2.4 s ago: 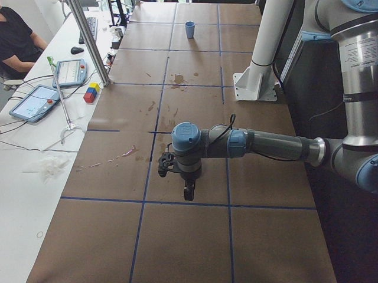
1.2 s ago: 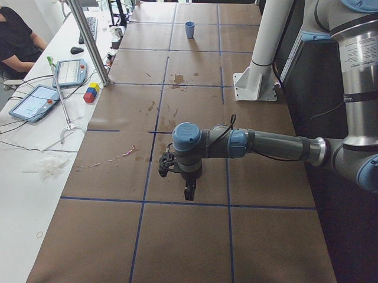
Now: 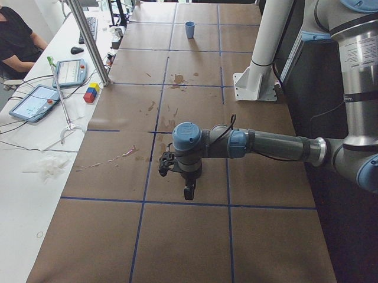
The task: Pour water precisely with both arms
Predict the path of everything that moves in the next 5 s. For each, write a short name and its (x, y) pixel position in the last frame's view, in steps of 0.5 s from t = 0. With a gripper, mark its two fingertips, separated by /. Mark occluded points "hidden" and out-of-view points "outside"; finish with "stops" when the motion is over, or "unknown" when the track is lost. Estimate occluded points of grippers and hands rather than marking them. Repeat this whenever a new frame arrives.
light green bowl: hidden hidden hidden (187, 162) (187, 162) (186, 162) hidden hidden hidden hidden (191, 81)
robot's left gripper: (191, 197)/(195, 176) (190, 194)/(195, 174) (190, 191)/(195, 172) (183, 185)/(186, 167) (185, 176)/(186, 160) (186, 174)/(187, 159) (185, 174)/(187, 159) (186, 167)/(186, 167) (178, 145)/(178, 145) (183, 110)/(183, 110) (192, 90)/(192, 90)

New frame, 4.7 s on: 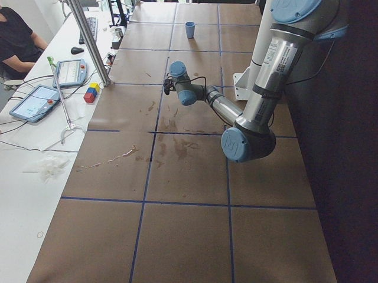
robot's left gripper: (188, 100)/(188, 100) (193, 88)/(193, 88) (192, 86)/(192, 86) (192, 87)/(192, 86) (191, 87)/(191, 87) (190, 89)/(191, 80) stops
robot's right gripper: (200, 3)/outside (199, 3)/outside (200, 4)/outside (200, 4)/(196, 0) (200, 4)/(196, 0) (199, 7)/(196, 3) (201, 15)/(198, 12) (201, 25)/(199, 21) (201, 30)/(200, 24) (198, 29)/(198, 22) (197, 28)/(197, 22)

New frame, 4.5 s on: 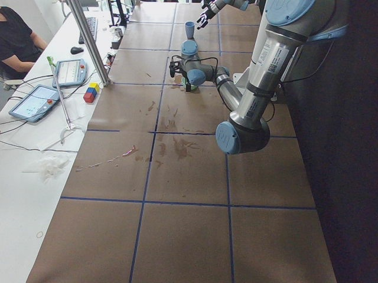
robot's right gripper: (198, 28)/(198, 22) (197, 28)/(197, 22) (196, 29)/(196, 22) (196, 30)/(195, 24) (195, 32)/(195, 26) (195, 33)/(194, 27) (195, 34)/(194, 27) (194, 32)/(193, 26) stops

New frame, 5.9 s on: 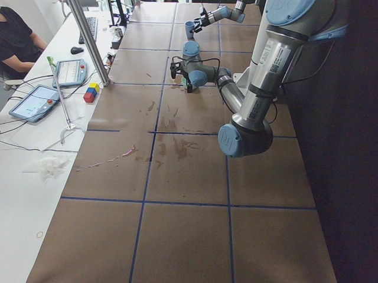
blue cup: (190, 29) (188, 30) (186, 32) (185, 34) (184, 37) (185, 42) (188, 50) (190, 56) (190, 58) stops
robot's left gripper: (189, 92)/(189, 80) (189, 92)/(189, 80) (190, 92)/(189, 80) (190, 93)/(189, 81) (189, 96)/(188, 84) (189, 101)/(188, 88) (190, 106)/(189, 93) stops
robot's right gripper: (190, 32)/(190, 25) (189, 32)/(189, 26) (186, 33)/(185, 26) (184, 33)/(183, 26) (183, 38)/(182, 31) (185, 50)/(183, 42) (189, 58)/(187, 49) (190, 62)/(187, 52) (190, 63)/(186, 52) (191, 66)/(187, 55) (192, 67)/(187, 56)

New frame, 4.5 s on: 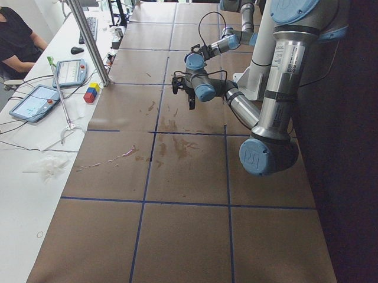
robot's left gripper: (191, 109)/(190, 96) (191, 109)/(191, 96) (191, 109)/(190, 96) (191, 109)/(190, 96) (191, 109)/(190, 96) (191, 109)/(190, 96) (191, 109)/(190, 96) (191, 109)/(190, 96) (191, 108)/(191, 95) (191, 104)/(190, 91) (189, 98)/(188, 85)
robot's right gripper: (191, 66)/(187, 55) (192, 67)/(187, 56) (192, 66)/(187, 56) (191, 65)/(187, 55) (191, 65)/(187, 55) (191, 64)/(187, 54) (192, 64)/(188, 55) (192, 64)/(188, 54) (192, 66)/(188, 55) (192, 68)/(188, 57) (190, 56)/(189, 48)

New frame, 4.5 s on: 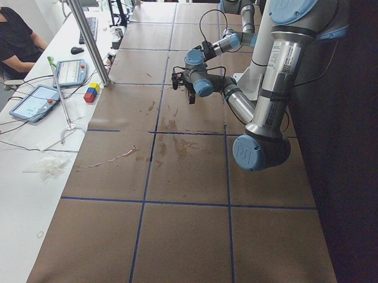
robot's left gripper: (191, 104)/(190, 91) (189, 98)/(188, 85) (190, 96)/(189, 84) (191, 96)/(190, 84) (191, 94)/(191, 82) stops
robot's right gripper: (192, 67)/(188, 57) (190, 55)/(189, 47) (189, 41)/(189, 34) (189, 34)/(188, 28) (190, 30)/(189, 25) stops

